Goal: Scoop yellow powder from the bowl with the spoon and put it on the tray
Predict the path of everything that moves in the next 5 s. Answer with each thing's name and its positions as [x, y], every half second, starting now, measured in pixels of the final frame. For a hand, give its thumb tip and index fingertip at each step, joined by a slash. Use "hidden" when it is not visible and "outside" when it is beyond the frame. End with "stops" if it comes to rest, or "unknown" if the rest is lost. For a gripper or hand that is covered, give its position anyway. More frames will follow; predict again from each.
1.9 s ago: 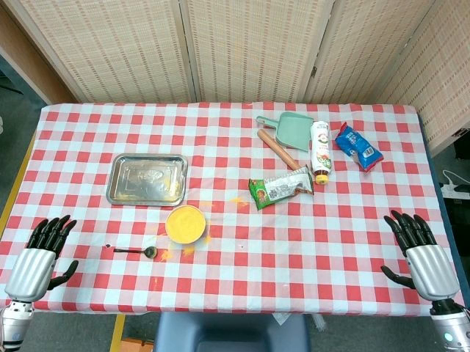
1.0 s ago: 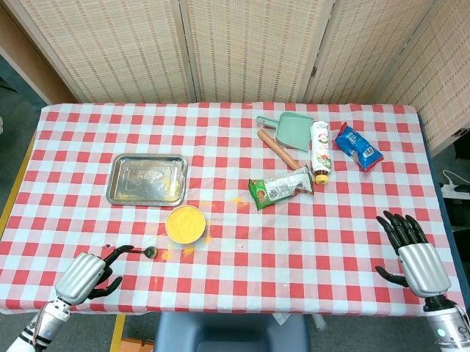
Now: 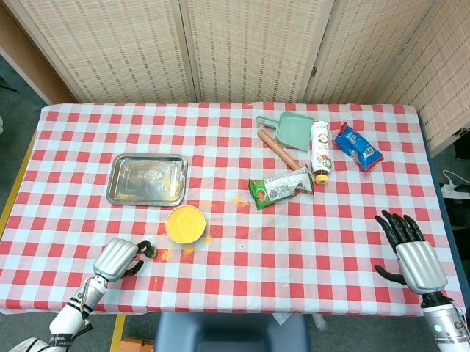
metal spoon: [137, 252] [137, 251] [136, 251] [135, 251] [134, 249] [133, 246] [128, 242] [122, 243] [145, 246] [163, 235] [171, 231]
left robot hand: [142, 262]/[150, 252] [142, 259]/[148, 252] [142, 256]/[146, 252] [142, 255]/[145, 252] [141, 253]/[143, 250] [140, 250]/[141, 246] [136, 245]/[137, 241] [129, 242]/[130, 238] [151, 246]/[152, 241] [169, 235]/[170, 231] [176, 234]/[179, 229]
right robot hand: [375, 266]/[376, 216] [376, 266]/[377, 216] [376, 265]/[377, 216] [375, 267]/[376, 217] [375, 268]/[373, 218] [374, 269]/[373, 219] [373, 269]/[372, 219] [372, 271]/[370, 221] [371, 274]/[369, 223] [373, 272]/[371, 222] [375, 271]/[373, 220]

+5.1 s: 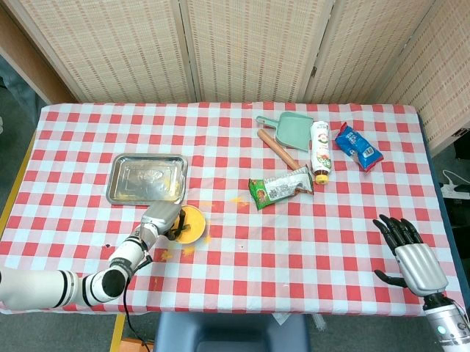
metal spoon: [172, 231] [170, 229] [171, 226] [169, 223] stops
left robot hand: [176, 235]/[180, 230] [173, 234]/[178, 228] [174, 230]/[180, 225] [172, 227]/[178, 222] [172, 226]/[178, 221] [174, 224]/[184, 213] [179, 216]/[186, 208] [168, 217]/[177, 193] [137, 229]/[145, 202] [133, 229]/[139, 211] [138, 229]/[143, 216]
right robot hand: [375, 271]/[373, 220] [375, 270]/[374, 219] [375, 269]/[374, 219] [375, 270]/[374, 219] [375, 270]/[375, 219] [375, 271]/[374, 220] [374, 271]/[373, 221] [372, 274]/[369, 223] [368, 280]/[363, 230] stops

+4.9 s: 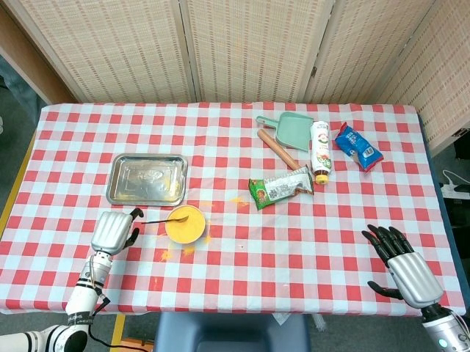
metal spoon: [167, 221] [167, 221] [167, 221] [167, 222] [167, 223] [167, 225] [167, 230] [166, 230] [168, 221] [173, 223] [176, 225]
left robot hand: [137, 229]/[142, 216] [142, 228]/[145, 219] [144, 227]/[147, 220] [147, 227]/[149, 222] [149, 230]/[152, 224] [152, 231]/[155, 226] [152, 231]/[153, 226] [151, 230]/[152, 225] [150, 219]/[152, 213] [159, 219]/[161, 213] [166, 221]/[168, 215]
right robot hand: [369, 282]/[362, 232] [370, 282]/[364, 231] [370, 281]/[365, 230] [370, 280]/[365, 230] [371, 280]/[366, 230] [371, 280]/[367, 229] [372, 279]/[367, 229] [372, 279]/[366, 229] [372, 280]/[367, 230] [374, 282]/[370, 231] [376, 282]/[374, 230]

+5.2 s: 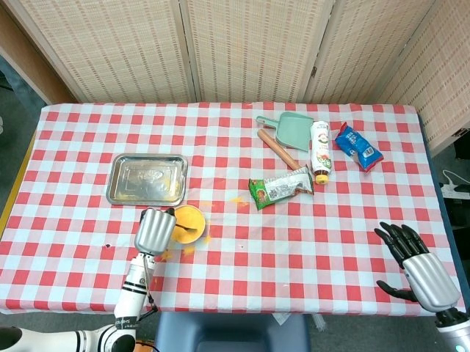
metal spoon: [177, 225] [174, 217] [176, 216] [173, 227] [171, 220] [172, 213] [174, 210] [179, 219] [179, 216] [175, 211] [175, 219]
left robot hand: [169, 222]/[171, 216] [166, 213]/[168, 208] [165, 213]/[168, 207] [163, 224]/[165, 218] [162, 216]/[164, 210] [162, 210]/[164, 205] [163, 210]/[165, 204] [167, 220]/[169, 214] [166, 214]/[168, 208] [164, 210]/[166, 204] [162, 216]/[164, 210]

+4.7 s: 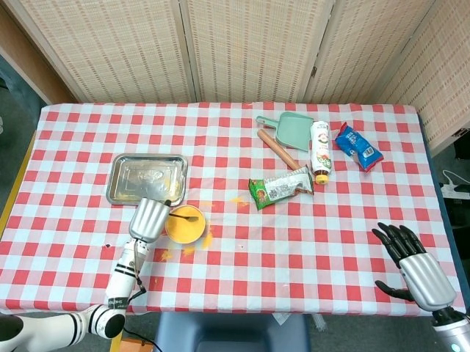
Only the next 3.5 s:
metal spoon: [177, 216] [173, 221] [168, 228] [163, 221] [167, 216] [164, 209] [155, 189] [155, 181]
left robot hand: [165, 214]/[167, 208] [159, 218]/[162, 212] [155, 225]/[157, 219] [151, 217]/[153, 211] [152, 212]/[154, 207] [147, 207]/[149, 201] [138, 188]/[140, 183] [141, 182]/[142, 176]

